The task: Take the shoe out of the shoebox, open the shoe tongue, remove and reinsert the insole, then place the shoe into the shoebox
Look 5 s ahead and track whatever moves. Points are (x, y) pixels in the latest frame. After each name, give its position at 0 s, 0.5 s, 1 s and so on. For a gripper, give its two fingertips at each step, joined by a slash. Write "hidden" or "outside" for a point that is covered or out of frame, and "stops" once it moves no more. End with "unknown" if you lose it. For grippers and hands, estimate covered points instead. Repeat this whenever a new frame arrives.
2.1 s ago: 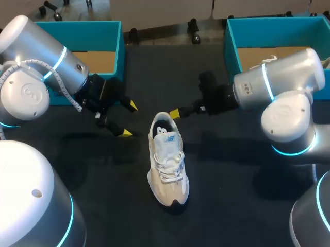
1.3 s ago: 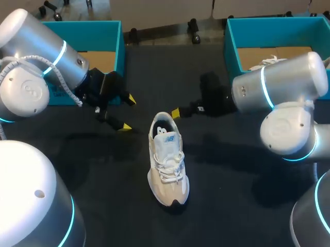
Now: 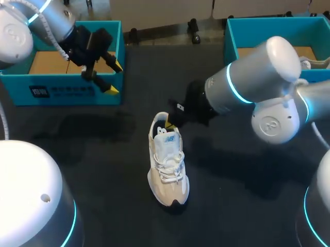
robot's right gripper: (166, 126)/(166, 126) (167, 125)/(167, 125) (167, 124)/(167, 124) (166, 132)/(166, 132) (162, 132)/(162, 132) (162, 136)/(162, 136) (158, 132)/(158, 132) (156, 129)/(156, 129) (158, 136)/(158, 136) (158, 136)/(158, 136) (154, 134)/(154, 134)

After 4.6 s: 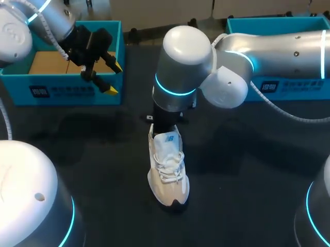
robot's right gripper: (158, 135)/(158, 135) (154, 135)/(154, 135) (158, 142)/(158, 142) (163, 144)/(163, 144) (165, 144)/(165, 144) (165, 140)/(165, 140) (162, 140)/(162, 140) (164, 143)/(164, 143) (163, 144)/(163, 144) (163, 144)/(163, 144) (157, 145)/(173, 145)

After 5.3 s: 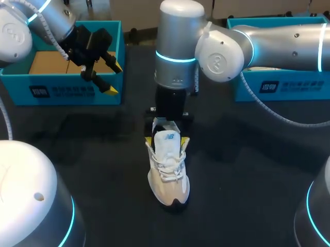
robot's right gripper: (151, 144)/(178, 144) (148, 141)/(176, 141) (148, 137)/(177, 136) (147, 140)/(175, 139) (152, 153)/(163, 154) (164, 154)/(171, 154) (167, 150)/(174, 151) (163, 150)/(170, 150) (161, 148)/(170, 148) (164, 151)/(173, 151) (165, 145)/(176, 145)

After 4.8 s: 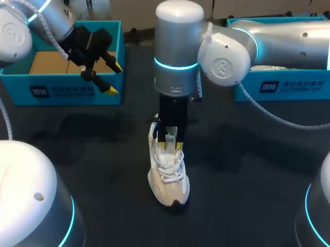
robot's right gripper: (165, 149)/(175, 149) (161, 139)/(178, 135) (160, 135)/(184, 123) (162, 134)/(186, 122) (173, 127)/(189, 106) (172, 125)/(175, 101) (176, 120)/(178, 98) (171, 121)/(171, 101) (165, 126)/(166, 106) (165, 130)/(167, 109) (166, 131)/(169, 114)

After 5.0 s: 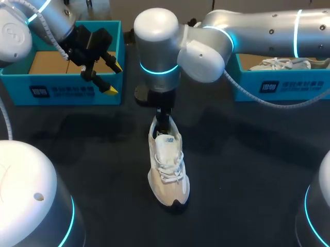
white and beige sneaker: (168, 161) (171, 153) (174, 151) (188, 140) (210, 126) (228, 117) (233, 114) (264, 100) (291, 79) (304, 57) (309, 44)
robot's right gripper: (166, 131)/(169, 114) (166, 123)/(166, 120) (170, 119)/(171, 116) (186, 99)/(187, 95) (204, 88)/(205, 84) (220, 79)/(221, 76) (222, 80)/(223, 76) (250, 66)/(251, 62) (283, 45)/(283, 42) (293, 23)/(293, 20) (299, 13)/(300, 10)

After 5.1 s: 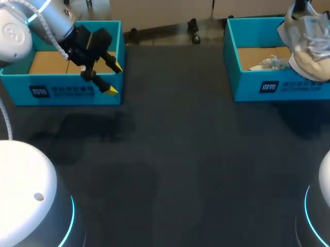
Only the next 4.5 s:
white and beige sneaker: (310, 42) (309, 41) (308, 36) (300, 32) (293, 28) (288, 23) (286, 21) (286, 20) (284, 23) (283, 29)
robot's right gripper: (299, 13)/(300, 9) (300, 12)/(300, 9) (311, 6)/(312, 3) (317, 8)/(319, 5) (327, 11)/outside (329, 11)/outside (329, 12)/outside outside (327, 20)/outside (324, 28)/(328, 28)

